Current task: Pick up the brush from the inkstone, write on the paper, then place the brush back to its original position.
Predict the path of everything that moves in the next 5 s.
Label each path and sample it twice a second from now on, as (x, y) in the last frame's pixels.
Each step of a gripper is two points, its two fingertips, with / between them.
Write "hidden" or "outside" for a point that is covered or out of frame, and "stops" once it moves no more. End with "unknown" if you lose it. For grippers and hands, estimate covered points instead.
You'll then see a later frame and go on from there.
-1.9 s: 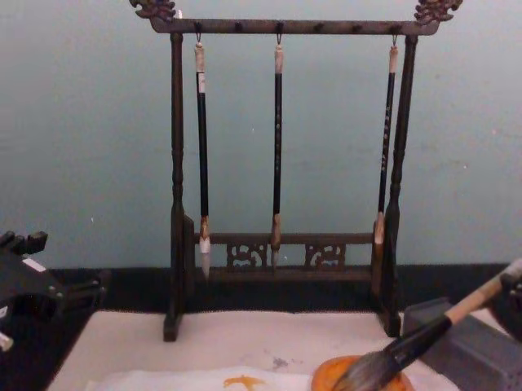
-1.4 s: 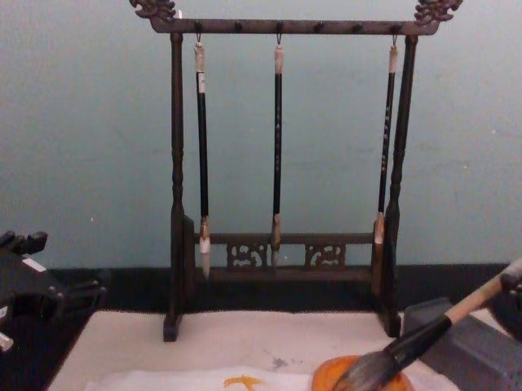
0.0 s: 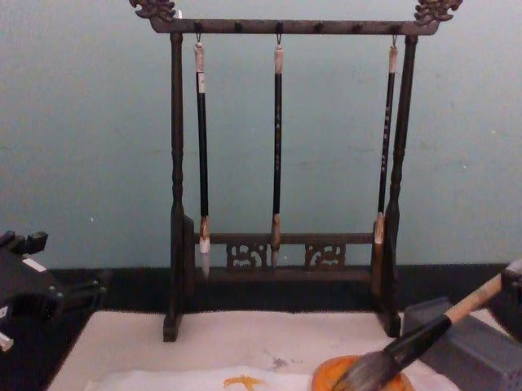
large calligraphy brush with wooden handle: (427, 332) (427, 332) (427, 332) (427, 332) (427, 332) (427, 332) (427, 332) (428, 332) (428, 332) (427, 328) (420, 301)
robot's right gripper: (510, 283)/outside (506, 261)/outside (485, 257)/outside (471, 245)/(507, 294) (466, 251)/(501, 299) (465, 249)/(499, 297) (468, 255)/(494, 291) (478, 267)/(487, 281) (480, 269)/(487, 279) (478, 269)/(485, 278) (459, 231)/(465, 240)

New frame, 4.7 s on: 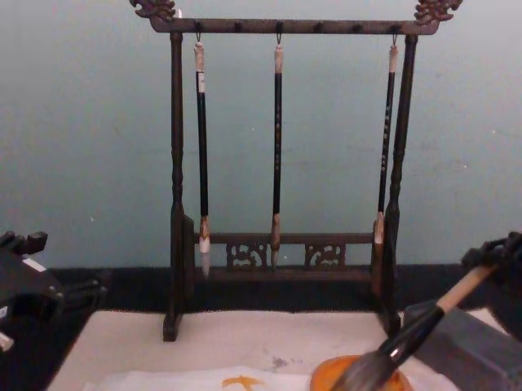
large calligraphy brush with wooden handle: (425, 321) (417, 288) (413, 240) (369, 231) (318, 238) (283, 254) (265, 273) (270, 284) stops
robot's right gripper: (470, 256)/(477, 266) (456, 211)/(462, 220) (442, 146)/(452, 152) (381, 133)/(393, 134) (317, 140)/(329, 138) (273, 151)/(286, 149) (258, 172)/(271, 169) (263, 181)/(276, 179) (269, 184)/(282, 181) (262, 166)/(275, 164) (267, 185)/(280, 183)

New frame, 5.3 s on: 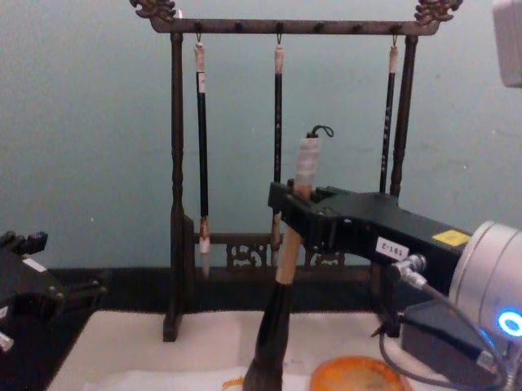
large calligraphy brush with wooden handle: (282, 289) (298, 288) (314, 283) (323, 267) (328, 246) (396, 227) (433, 260) (435, 279) (436, 294) (432, 308) (431, 314)
robot's right gripper: (280, 187)/(292, 184) (295, 188)/(308, 185) (310, 186)/(323, 183) (321, 182)/(333, 179) (328, 149)/(341, 148) (418, 135)/(428, 139) (470, 182)/(478, 190) (480, 201)/(487, 210) (480, 221)/(486, 230) (478, 238)/(484, 248) (479, 248)/(484, 258)

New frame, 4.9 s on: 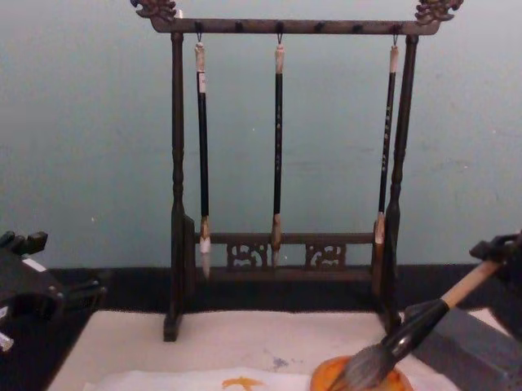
large calligraphy brush with wooden handle: (431, 314) (432, 316) (433, 319) (434, 327) stops
robot's right gripper: (478, 247)/(483, 257) (482, 251)/(487, 261) (479, 245)/(488, 263) (471, 231)/(493, 274) (470, 226)/(497, 280) (473, 238)/(502, 292) (496, 252)/outside (501, 234)/outside (444, 247)/(507, 252) (430, 298)/(499, 270) (435, 307)/(504, 275)

